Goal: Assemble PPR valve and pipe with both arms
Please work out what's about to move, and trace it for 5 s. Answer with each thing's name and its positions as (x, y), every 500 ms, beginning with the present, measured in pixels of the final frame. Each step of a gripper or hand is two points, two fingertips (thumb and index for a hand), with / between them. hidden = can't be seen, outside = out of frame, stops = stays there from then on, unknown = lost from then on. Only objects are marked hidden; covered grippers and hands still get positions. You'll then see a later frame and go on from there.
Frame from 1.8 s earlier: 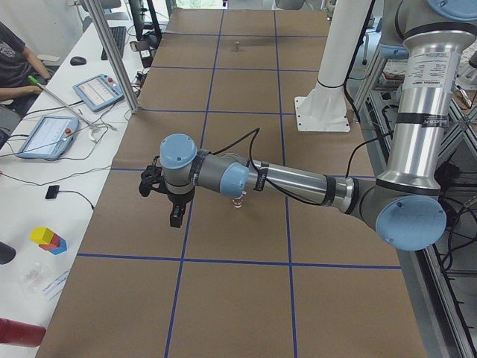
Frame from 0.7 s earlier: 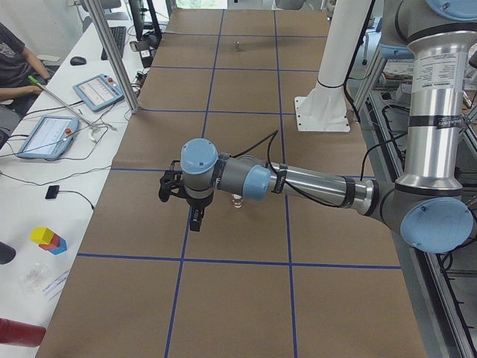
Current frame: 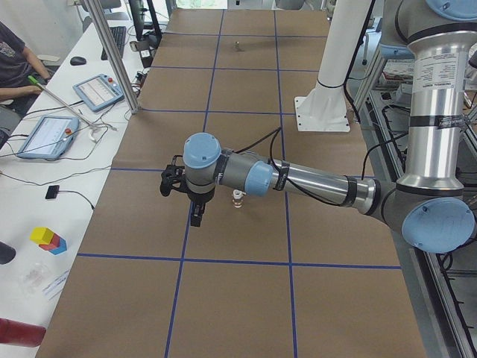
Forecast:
white and brass PPR valve: (238, 198) (238, 198) (238, 198) (238, 198) (238, 198) (234, 186) (231, 173) (227, 138) (222, 104) stops
robot's left gripper: (197, 222)/(203, 197) (199, 213)/(206, 190) (219, 199)/(224, 179) (234, 200)/(238, 182) (238, 203)/(241, 186) (238, 197)/(240, 190) (232, 174)/(233, 167) (227, 126)/(228, 120) (223, 98)/(223, 94) (220, 96)/(220, 92) (220, 100)/(220, 96)

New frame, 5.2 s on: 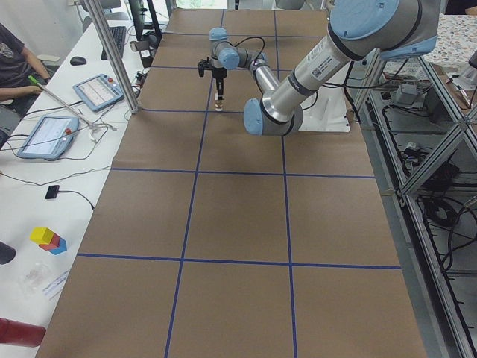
robot's left gripper: (221, 100)/(220, 96) (221, 103)/(220, 99) (221, 103)/(220, 98) (221, 102)/(221, 98) (221, 103)/(220, 94) (222, 103)/(222, 92) (226, 118)/(227, 105) (225, 124)/(226, 112) stops
robot's right gripper: (238, 10)/(238, 6) (238, 10)/(238, 6) (238, 10)/(238, 6) (238, 10)/(238, 6) (238, 10)/(238, 6) (236, 17)/(236, 13) (233, 36)/(234, 29) (230, 44)/(231, 37) (235, 44)/(236, 37) (238, 47)/(238, 40) (239, 47)/(239, 43)

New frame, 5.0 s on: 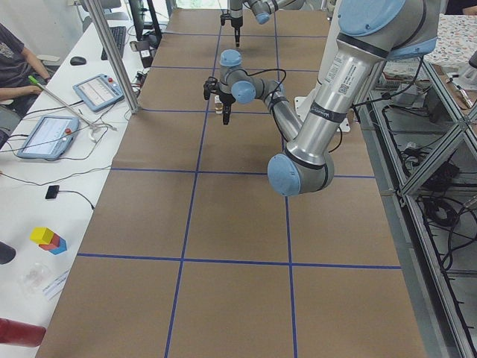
short metal pipe fitting: (237, 46) (237, 46) (233, 53) (227, 64) (220, 74) (220, 80) (220, 86) (221, 89) hidden hidden hidden
robot's left gripper: (226, 124)/(227, 112) (226, 124)/(227, 111) (225, 128)/(227, 115) (219, 150)/(223, 135) (213, 164)/(219, 147) (211, 169)/(217, 153) stops
robot's right gripper: (239, 47)/(240, 43) (240, 46)/(240, 44) (231, 47)/(231, 45) (218, 57)/(220, 55) (220, 74)/(222, 72) (221, 84)/(223, 82) (220, 88)/(222, 86) (221, 90)/(223, 88) stops

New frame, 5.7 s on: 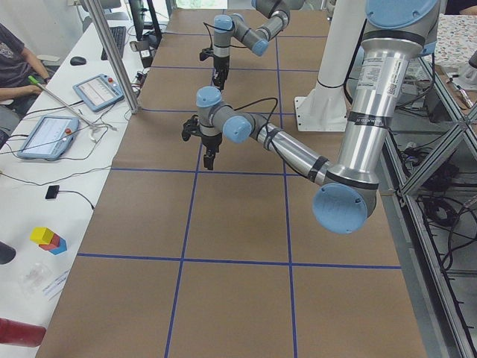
hand on the right: (45, 81)/(50, 81) (45, 81)/(50, 81) (45, 81)/(50, 81) (45, 81)/(50, 81) (45, 81)/(50, 81) (45, 81)/(50, 81) (45, 81)/(50, 81) (45, 80)/(49, 81) (42, 78)/(45, 80) (38, 75)/(42, 79) (36, 73)/(39, 78)
robot's right gripper: (220, 92)/(222, 90) (220, 93)/(222, 91) (219, 94)/(221, 92) (219, 95)/(221, 93) (219, 95)/(221, 93) (218, 96)/(222, 92) (216, 97)/(221, 92) (216, 97)/(221, 92) (216, 94)/(224, 86) (222, 75)/(228, 68) (225, 50)/(227, 43)

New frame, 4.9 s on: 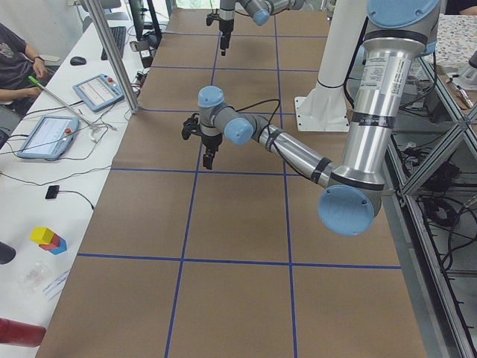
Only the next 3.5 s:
robot's left gripper: (209, 169)/(216, 152) (207, 188)/(215, 170) (200, 214)/(210, 194) (201, 228)/(209, 206) (200, 229)/(206, 207) (201, 226)/(206, 203) (203, 220)/(208, 197) (205, 221)/(210, 198)
robot's right gripper: (224, 56)/(228, 49) (228, 32)/(229, 25) (228, 20)/(230, 15) (228, 15)/(229, 10) stops

